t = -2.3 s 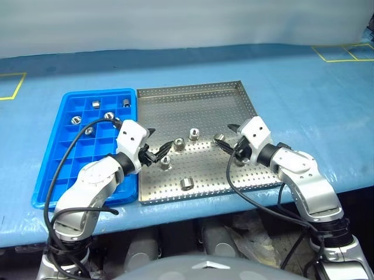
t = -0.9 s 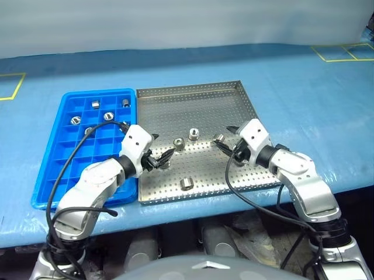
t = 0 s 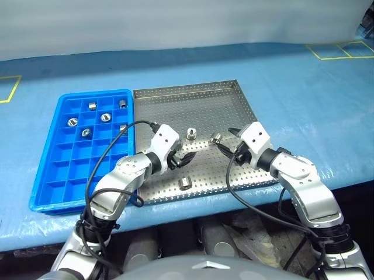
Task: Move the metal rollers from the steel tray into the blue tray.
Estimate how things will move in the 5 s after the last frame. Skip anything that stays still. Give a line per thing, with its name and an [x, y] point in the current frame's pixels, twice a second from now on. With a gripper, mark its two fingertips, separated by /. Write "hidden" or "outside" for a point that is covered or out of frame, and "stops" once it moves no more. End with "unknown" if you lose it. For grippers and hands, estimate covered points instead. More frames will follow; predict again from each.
blue compartment tray: [87, 148] [85, 149] [85, 149] [84, 150] [84, 150] [93, 144] [106, 139] [106, 139] [105, 139] [95, 142] [92, 143]
perforated steel tray: [198, 138] [196, 138] [196, 138] [196, 138] [195, 138] [202, 139] [211, 139] [210, 139] [210, 139] [203, 138] [201, 138]
metal roller: [177, 144] [175, 144] [175, 145] [170, 140] [164, 134] [88, 129] [72, 142] [76, 142] [77, 145] [71, 150] [68, 152]
metal roller: hidden hidden hidden hidden [158, 163] [164, 162] [172, 159] [173, 159] [171, 159] [166, 160] [164, 159]
metal roller: [192, 134] [190, 134] [190, 134] [190, 134] [189, 134] [196, 134] [205, 136] [205, 135] [204, 135] [198, 135] [195, 134]
metal roller: [238, 159] [237, 158] [237, 158] [237, 158] [236, 157] [243, 161] [251, 165] [250, 165] [249, 165] hidden hidden
left gripper: [181, 140]/[196, 152] [174, 138]/[188, 147] [173, 140]/[188, 148] [167, 136]/[181, 142] [160, 129]/[171, 134] [83, 126]/[97, 128] [66, 140]/[80, 140] [70, 140]/[83, 140] [110, 121]/[129, 125] [147, 134]/[165, 144] [157, 150]/[172, 160]
right gripper: [228, 129]/[216, 143] [228, 129]/[216, 142] [227, 128]/[215, 141] [227, 126]/[213, 140] [226, 125]/[212, 138] [212, 126]/[201, 141] [206, 127]/[194, 142] [205, 127]/[194, 142] [209, 127]/[197, 142] [216, 128]/[204, 143] [219, 129]/[207, 143]

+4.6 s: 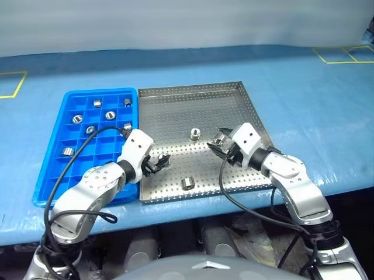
metal roller: [68, 152] [68, 152] [65, 154] [65, 155] hidden [74, 148] [73, 148] [67, 145] stops
metal roller: [164, 160] [164, 159] [163, 160] [161, 150] [113, 125] [78, 157] [69, 176] [49, 174] [39, 178] [45, 180] [51, 180]
left gripper: [153, 144]/[170, 156] [158, 151]/[172, 161] [158, 155]/[170, 162] [156, 145]/[169, 149] [107, 122]/[122, 124] [71, 153]/[87, 156] [61, 171]/[79, 174] [41, 171]/[59, 171] [31, 177]/[50, 174] [34, 160]/[59, 158] [12, 152]/[30, 150]
right gripper: [219, 129]/[207, 143] [219, 129]/[207, 143] [220, 129]/[207, 143] [219, 128]/[207, 142] [215, 128]/[203, 142] [210, 128]/[198, 143] [207, 130]/[196, 144] stops

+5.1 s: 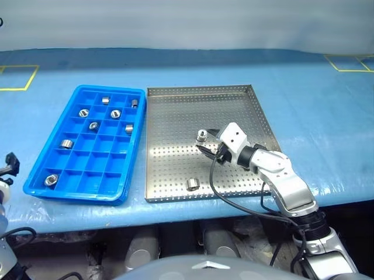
blue compartment tray: [95, 141] [95, 140] [117, 128] [118, 118] [119, 113] [116, 119] [114, 125] [99, 132] [81, 145] stops
perforated steel tray: [208, 139] [209, 139] [220, 139] [224, 138] [225, 138] [222, 137] [219, 136] [207, 135] [191, 134] stops
metal roller: [67, 143] [68, 143] [95, 134] [96, 116] [97, 109] [93, 116] [89, 126] [75, 135] [54, 149] stops
metal roller: [51, 180] [53, 181] [84, 169] [86, 146] [87, 138] hidden hidden [74, 170] [54, 187] stops
metal roller: [202, 136] [203, 136] [212, 136] [214, 135] [216, 135] [213, 134] [211, 133] [202, 131] [184, 129] stops
metal roller: [247, 164] [248, 164] hidden hidden hidden hidden [258, 160] [250, 155] [233, 146] stops
left gripper: [0, 155]/[12, 153] [0, 194]/[28, 194] [39, 182]/[68, 183] [54, 152]/[80, 152] [57, 142]/[84, 143] [83, 137]/[108, 141] [127, 122]/[148, 131] [171, 125]/[188, 135] [181, 127]/[195, 136] [180, 128]/[192, 135] [164, 119]/[177, 124]
right gripper: [206, 131]/[196, 145] [207, 130]/[196, 145] [207, 129]/[197, 144] [207, 129]/[196, 143] [208, 127]/[197, 142] [214, 123]/[202, 138] [222, 118]/[210, 133] [245, 116]/[228, 129] [246, 116]/[228, 129] [244, 117]/[226, 129] [240, 117]/[223, 130]

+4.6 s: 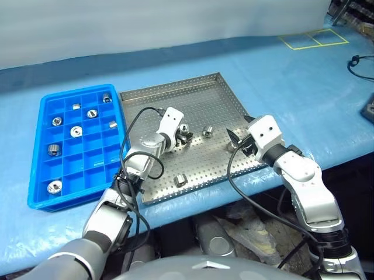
blue compartment tray: [81, 145] [80, 146] [79, 146] [81, 144] [91, 137] [92, 138] [62, 160] [58, 163] [60, 161] stops
perforated steel tray: [191, 134] [190, 134] [189, 135] [192, 135] [200, 134] [201, 134] [176, 136] [172, 136] [174, 136] stops
metal roller: [54, 150] [53, 151] [52, 152] [53, 152] hidden [68, 143] [35, 168] [31, 172] [34, 170] stops
metal roller: [54, 187] [54, 188] [53, 189] [54, 188] hidden [68, 179] [41, 207] [37, 211] [39, 209] [40, 208] [41, 207]
metal roller: [184, 129] [182, 128] [180, 127] [183, 127] [192, 127] [199, 128] hidden hidden [166, 129] stops
metal roller: [233, 146] [233, 146] [233, 146] [234, 146] hidden hidden [219, 140] [216, 139] [218, 139] stops
left gripper: [181, 128]/[193, 135] [160, 117]/[173, 122] [140, 107]/[153, 108] [103, 107]/[116, 107] [95, 121]/[108, 121] [169, 110]/[182, 116] [188, 117]/[203, 127] [173, 111]/[191, 118] [165, 113]/[183, 118] [165, 121]/[181, 127] [164, 124]/[177, 129]
right gripper: [244, 116]/[226, 129] [239, 118]/[222, 131] [233, 119]/[218, 133] [227, 121]/[213, 134] [224, 119]/[209, 133] [232, 117]/[216, 130] [250, 121]/[232, 133] [245, 120]/[228, 132] [242, 118]/[225, 130] [241, 118]/[223, 130] [239, 117]/[222, 130]

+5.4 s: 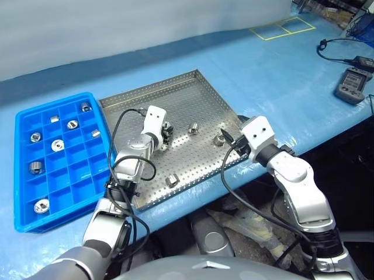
blue compartment tray: [63, 160] [70, 155] [93, 136] [102, 133] [104, 132] [97, 135] [96, 135] [95, 136] [95, 136] [95, 136] [107, 131]
perforated steel tray: [176, 136] [182, 135] [203, 134] [210, 135] [212, 135] [205, 134] [205, 134] [202, 134] [203, 134] [203, 134] [215, 136]
metal roller: [36, 167] [43, 162] hidden hidden hidden [74, 141] [74, 141] [71, 142] [72, 142] [72, 142] hidden
metal roller: [41, 206] [47, 200] [70, 179] hidden hidden [72, 178] [72, 178] [70, 180] [71, 180] hidden hidden
metal roller: [166, 127] [129, 104] [84, 137] [95, 146] hidden [94, 156] [92, 157] [89, 159] [90, 159] hidden hidden
metal roller: [220, 140] [226, 142] hidden hidden hidden [249, 152] [250, 151] [250, 149] [253, 150] [198, 104] [168, 108]
left gripper: [162, 124]/[172, 128] [123, 102]/[136, 104] [78, 136]/[92, 138] [88, 141]/[105, 142] [103, 122]/[129, 126] [167, 133]/[188, 148] [173, 141]/[191, 156] [173, 140]/[191, 156] [171, 138]/[188, 155] [126, 129]/[149, 140] [117, 137]/[141, 147]
right gripper: [237, 116]/[220, 128] [229, 120]/[213, 134] [219, 120]/[205, 134] [219, 121]/[205, 135] [221, 120]/[207, 134] [238, 127]/[221, 135] [255, 140]/[242, 146] [255, 142]/[243, 150] [255, 143]/[243, 151] [199, 96]/[185, 107] [169, 101]/[157, 112]

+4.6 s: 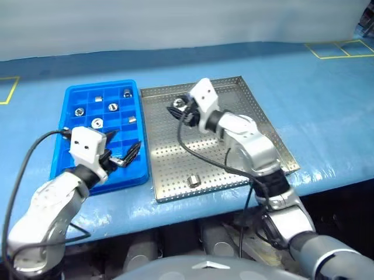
blue compartment tray: [99, 134] [109, 130] [119, 127] [128, 123] [135, 121] [138, 120] [139, 120] [133, 121] [119, 124] [107, 128] [106, 128]
perforated steel tray: [207, 135] [216, 136] [225, 138] [234, 139] [241, 142] [244, 143] [245, 143] [239, 142] [225, 139] [212, 136] [212, 136]
metal roller: hidden hidden hidden [104, 123] [112, 119] [115, 118] [116, 117] [111, 120] [96, 126] [83, 131] [82, 132]
metal roller: hidden hidden hidden [98, 156] [103, 152] [105, 150] [106, 150] [101, 153] [88, 160] [78, 167] [77, 168]
metal roller: hidden hidden hidden [117, 141] [123, 138] [125, 137] [126, 137] [126, 136] hidden [99, 150] [99, 150]
metal roller: [179, 104] [166, 109] [152, 114] [141, 119] [142, 121] [145, 121] [148, 119] [150, 120] hidden hidden hidden
left gripper: [117, 131]/[141, 141] [117, 139]/[141, 149] [116, 146]/[142, 157] [115, 155]/[143, 164] [117, 166]/[145, 173] [117, 168]/[145, 174] [117, 166]/[144, 173] [122, 157]/[149, 165] [134, 137]/[159, 149] [147, 126]/[170, 140] [148, 128]/[170, 144]
right gripper: [180, 96]/[167, 108] [166, 102]/[155, 113] [153, 108]/[143, 119] [142, 114]/[134, 124] [143, 116]/[135, 127] [144, 115]/[135, 125] [145, 112]/[136, 121] [166, 112]/[156, 121] [217, 118]/[208, 125] [244, 124]/[234, 131] [239, 126]/[227, 132]

